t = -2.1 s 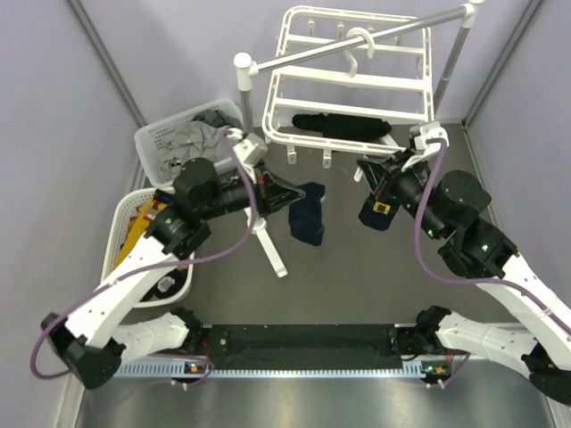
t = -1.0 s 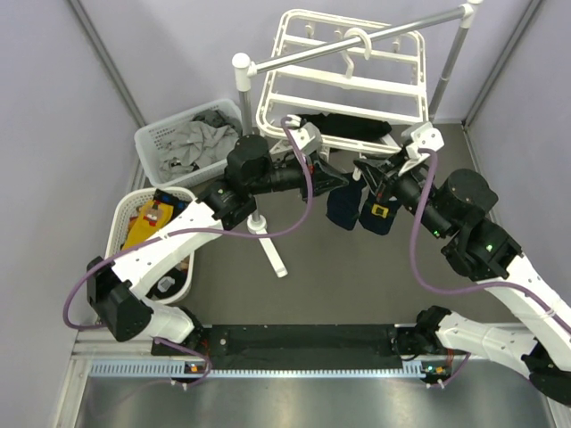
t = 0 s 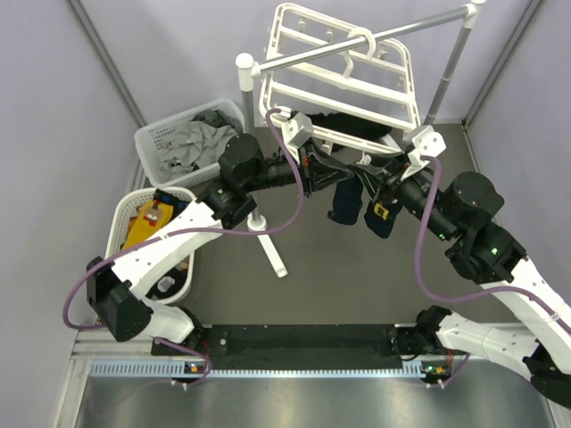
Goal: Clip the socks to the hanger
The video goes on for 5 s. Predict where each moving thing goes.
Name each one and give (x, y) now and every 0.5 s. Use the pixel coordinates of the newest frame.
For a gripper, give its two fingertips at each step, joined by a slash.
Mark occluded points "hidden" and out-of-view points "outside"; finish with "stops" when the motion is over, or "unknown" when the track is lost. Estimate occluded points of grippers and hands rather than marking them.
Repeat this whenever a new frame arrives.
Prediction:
white clip hanger: (344, 82) (350, 82) stops
navy sock: (347, 198) (353, 191) (362, 190) (374, 194) (366, 192) (364, 193) (366, 193) (370, 193) (370, 193) (365, 195) (359, 193)
navy sock with yellow buckle: (384, 208) (396, 201) (402, 198) (403, 198) (391, 198) (392, 198) (392, 197) (392, 195) (391, 195) (390, 199) (390, 201)
robot's left gripper: (354, 172)/(354, 172) (347, 165)/(350, 172) (332, 162)/(344, 180) (341, 167)/(362, 193) (330, 165)/(354, 187) (316, 149)/(341, 165) (324, 151)/(345, 165) (332, 158)/(356, 174) (331, 152)/(352, 162) (332, 153)/(349, 160) (335, 156)/(341, 159)
robot's right gripper: (354, 163)/(363, 156) (354, 169)/(374, 156) (365, 166)/(391, 155) (369, 165)/(397, 154) (369, 167)/(397, 156) (373, 168)/(402, 158) (380, 168)/(409, 158) (382, 174)/(411, 165) stops

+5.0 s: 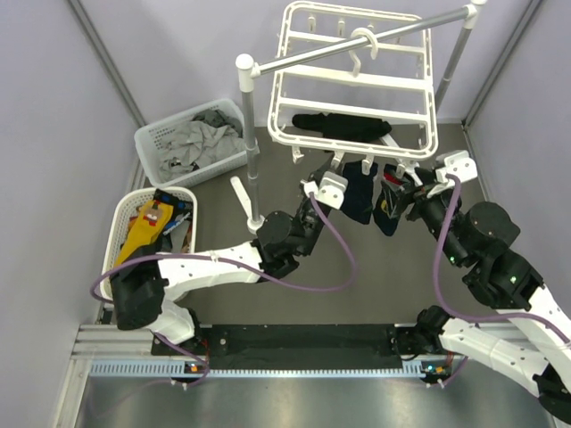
navy sock: (359, 193) (360, 197) (383, 192) (371, 197) (380, 196) (379, 196) (390, 196) (393, 191) (390, 189) (402, 192) (388, 192)
navy sock with yellow buckle: (390, 201) (390, 206) (410, 198) (397, 197) (402, 193) (405, 194) (417, 194) (421, 186) (418, 185) (426, 184) (416, 185)
robot's left gripper: (335, 156)/(341, 159) (343, 161)/(349, 165) (352, 173)/(357, 177) (355, 175)/(361, 180) (358, 176)/(363, 180) (358, 176)/(363, 180) (337, 171)/(363, 192) (252, 186)/(285, 198) (173, 191)/(202, 184) (147, 217)/(165, 208) (158, 224)/(163, 221)
robot's right gripper: (383, 178)/(412, 168) (374, 173)/(399, 154) (349, 178)/(369, 167) (351, 170)/(368, 166) (349, 166)/(361, 163) (355, 164)/(356, 164) (357, 162)/(358, 162) (366, 159)/(367, 159) (369, 159)/(370, 159) stops

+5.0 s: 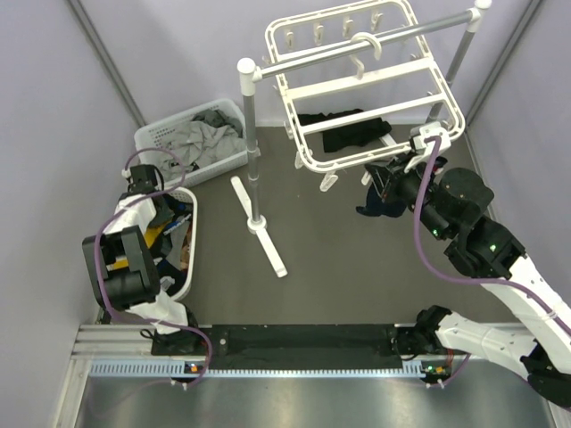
white clip hanger: (361, 81) (361, 81) (360, 81) (359, 79) (358, 75) (358, 75) (361, 75) stops
navy sock: (388, 192) (400, 189) (387, 192) (390, 188) (382, 187) (383, 187) (385, 188) (379, 185) stops
yellow sock with bear face: (145, 230) (148, 227) (161, 204) (196, 185) (248, 207) (316, 215) (334, 199) (343, 195) (346, 196) (349, 201) (351, 207)
robot's left gripper: (158, 224)/(163, 221) (155, 211)/(155, 211) (155, 185)/(155, 185) (189, 166)/(189, 166) (249, 192)/(249, 192) (321, 206)/(321, 206) (342, 187)/(342, 187) (349, 186)/(349, 186) (352, 188)/(352, 188) (354, 188)/(354, 188) (357, 185)/(357, 185)
robot's right gripper: (370, 162)/(371, 161) (370, 162)/(371, 161) (367, 162)/(368, 161) (361, 161)/(362, 160) (356, 158)/(358, 157) (357, 156)/(358, 155) (359, 154)/(360, 153) (358, 153)/(359, 153) (359, 153)/(360, 153) (359, 155)/(360, 155) (355, 157)/(364, 155)

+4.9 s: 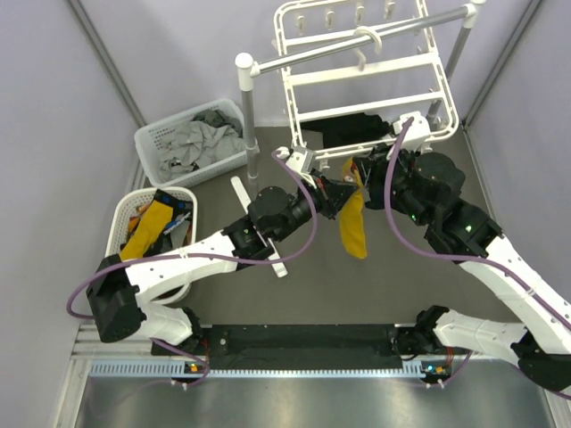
white clip hanger: (363, 70) (359, 74) (359, 76) (359, 77) (359, 77) (359, 77) (359, 77) (359, 76) (358, 78) stops
navy sock: (382, 183) (384, 185) (390, 187) (388, 189) (387, 192) (378, 190) (372, 190) (369, 192) (383, 188) (398, 184) (400, 185)
navy sock with yellow buckle: (408, 183) (410, 184) (415, 185) (412, 185) (405, 191) (400, 190) (401, 197) (396, 192) (409, 186) (423, 180) (426, 179)
yellow sock with bear face: (352, 208) (350, 197) (356, 187) (354, 189) (354, 204) (353, 186) (342, 200) (338, 192) (350, 193) (364, 195) (360, 205)
robot's left gripper: (357, 185)/(357, 185) (356, 186)/(363, 189) (329, 178)/(353, 195) (315, 169)/(342, 191) (313, 162)/(344, 184) (319, 166)/(349, 183) (301, 156)/(330, 164) (306, 155)/(312, 156) (315, 156)/(320, 158) (336, 170)/(341, 173) (342, 173)/(346, 176)
robot's right gripper: (356, 156)/(363, 155) (354, 158)/(376, 153) (366, 160)/(392, 153) (368, 165)/(396, 158) (372, 168)/(399, 160) (378, 169)/(406, 161) (379, 170)/(408, 162) (381, 169)/(410, 162) (381, 171)/(409, 161) (359, 172)/(382, 160) (339, 177)/(358, 171)

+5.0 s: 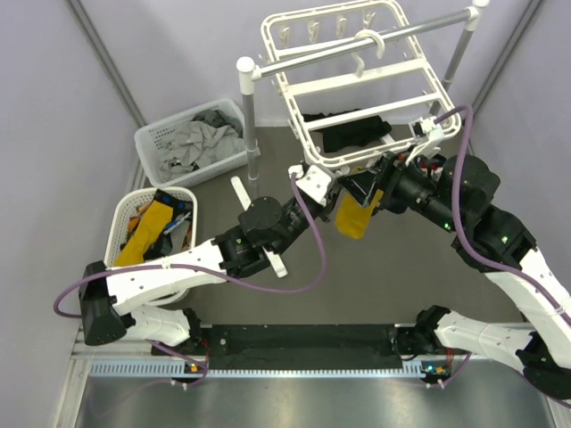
white clip hanger: (357, 80) (360, 80) (361, 80) (363, 79) (370, 75) (376, 73) stops
navy sock: (399, 185) (405, 185) (395, 189) (404, 185) (403, 184) (414, 179) stops
navy sock with yellow buckle: (426, 179) (426, 178) (414, 185) (423, 179) (425, 178) (442, 170) stops
yellow sock with bear face: (358, 206) (370, 200) (356, 204) (367, 201) (362, 201) (373, 197) stops
yellow sock: (141, 239) (141, 239) (141, 239) (141, 239) (141, 239) (141, 239) hidden hidden (142, 237) (151, 220) (188, 189)
robot's left gripper: (342, 173)/(347, 177) (344, 175)/(348, 179) (345, 174)/(349, 177) (343, 173)/(351, 179) (309, 172)/(336, 189) (227, 182)/(255, 183) (166, 209)/(188, 197) (148, 224)/(163, 214) (159, 222)/(159, 222) (151, 200)/(151, 200) (187, 176)/(187, 176)
robot's right gripper: (339, 177)/(357, 171) (340, 172)/(356, 169) (337, 170)/(346, 168) (343, 168)/(343, 168) (347, 165)/(348, 165) (353, 164)/(354, 164) stops

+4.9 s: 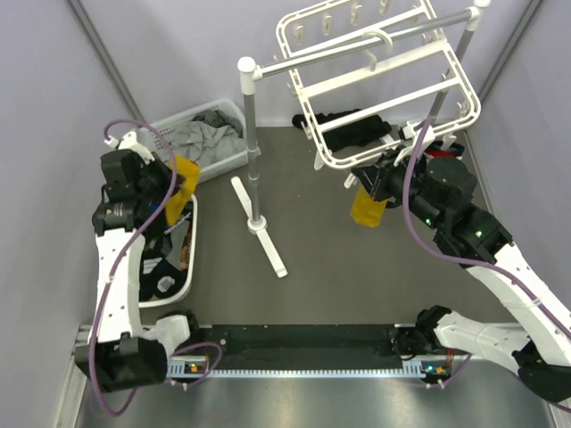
white clip hanger: (377, 73) (376, 74) (375, 74) (374, 75) (374, 75) (371, 75) stops
navy sock: (413, 181) (411, 181) (410, 182) (410, 184) (410, 183) (408, 183) (402, 182) (401, 181) (394, 189) (384, 187) (387, 190)
navy sock with yellow buckle: (442, 171) (439, 172) (437, 173) (435, 175) (435, 175) (435, 175) (431, 177) (432, 178) (417, 186) (406, 188) (415, 195)
yellow sock with bear face: (370, 199) (369, 199) (368, 199) (369, 201) (369, 200) (370, 201) (368, 199) (363, 193) (359, 202) (355, 194) (356, 198)
yellow sock: (180, 187) (251, 201) (321, 215) (336, 199) (345, 198) (345, 198) (342, 205) (342, 198) (333, 202) (328, 196) (323, 199)
robot's left gripper: (183, 177)/(183, 177) (254, 202)/(254, 202) (319, 209)/(319, 209) (335, 191)/(335, 191) (345, 186)/(345, 186) (347, 187)/(347, 187) (335, 188)/(343, 197) (306, 166)/(326, 187) (295, 145)/(316, 163) (304, 143)/(314, 153) (312, 150)/(315, 153)
robot's right gripper: (355, 167)/(356, 166) (351, 166)/(352, 166) (350, 165)/(351, 165) (352, 165)/(353, 165) (352, 165)/(353, 165) (347, 168)/(361, 162) (358, 165)/(382, 158) (366, 167)/(394, 160) (372, 168)/(402, 161) (373, 168)/(403, 161) (373, 164)/(403, 151)

